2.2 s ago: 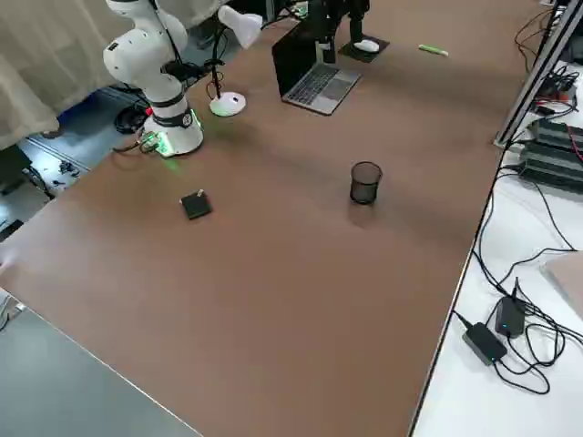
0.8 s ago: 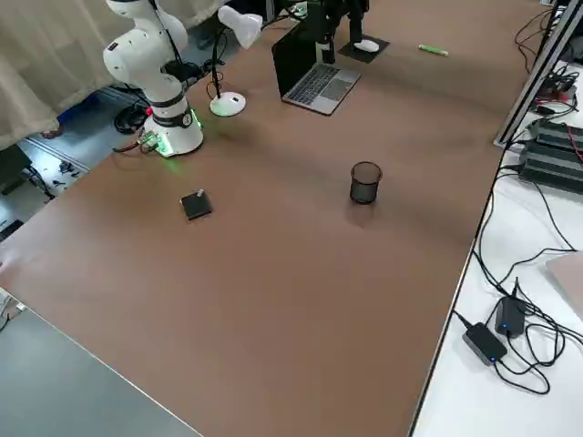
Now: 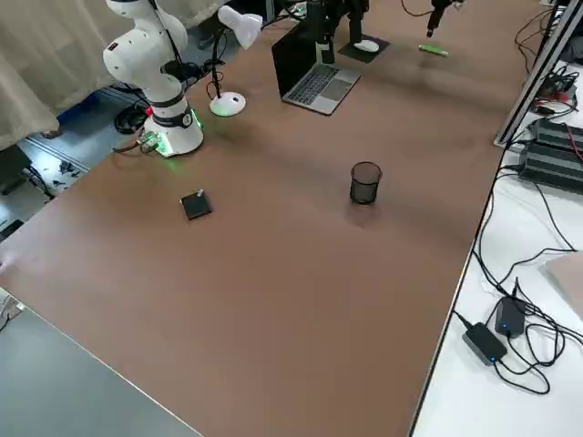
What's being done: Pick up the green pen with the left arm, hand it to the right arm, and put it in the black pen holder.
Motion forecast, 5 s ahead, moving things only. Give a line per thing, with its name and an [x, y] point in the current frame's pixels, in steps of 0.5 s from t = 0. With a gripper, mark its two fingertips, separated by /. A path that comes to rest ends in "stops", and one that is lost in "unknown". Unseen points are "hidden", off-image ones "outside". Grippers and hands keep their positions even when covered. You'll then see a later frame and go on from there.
green pen: [434, 50] [434, 50] [434, 50] [435, 50] [446, 40] [461, 25] [474, 11] hidden hidden hidden hidden
left gripper: [328, 62]/[355, 41] [328, 62]/[355, 41] [328, 61]/[356, 41] [329, 60]/[357, 40] [329, 60]/[357, 40] [329, 59]/[358, 39] [330, 58]/[359, 38] [343, 52]/[373, 32] [364, 41]/[395, 22] [386, 30]/[418, 13] [395, 22]/[427, 7]
right gripper: [429, 36]/[435, 27] [422, 49]/[428, 40] [423, 50]/[427, 42] [423, 50]/[427, 44] [433, 39]/[436, 35] [447, 24]/[450, 21] [460, 11]/[463, 8] outside outside outside outside

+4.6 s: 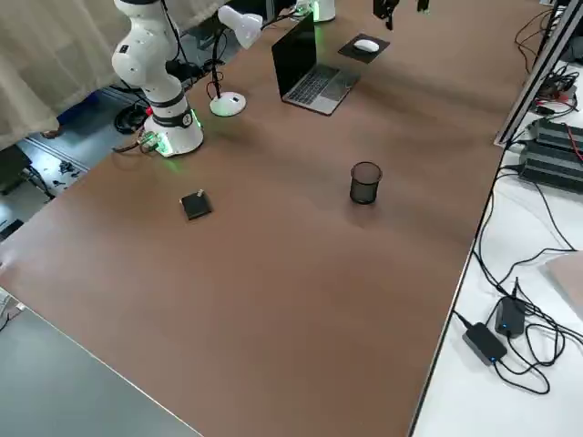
green pen: hidden hidden hidden hidden hidden hidden hidden [410, 11] [414, 18] [413, 42] [403, 89]
left gripper: [390, 28]/[423, 11] [396, 20]/[429, 6] [403, 13]/[435, 1] [399, 14]/[427, 4] [396, 14]/[421, 8] [397, 14]/[418, 9] [400, 13]/[415, 9] [406, 14]/[414, 11] [411, 22]/[419, 17] [412, 45]/[417, 38] [407, 91]/[405, 84]

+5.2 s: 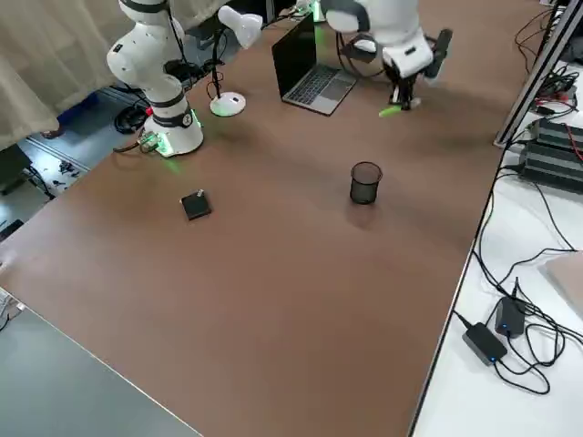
green pen: [399, 108] [394, 142] [383, 158] [371, 169] [361, 178] stops
left gripper: [405, 109]/[401, 103] [400, 143]/[395, 137] [396, 158]/[392, 151] [393, 168]/[389, 160] [392, 171]/[389, 160] [400, 140]/[398, 128] [384, 114]/[390, 99] [361, 90]/[377, 71] [343, 70]/[367, 49] stops

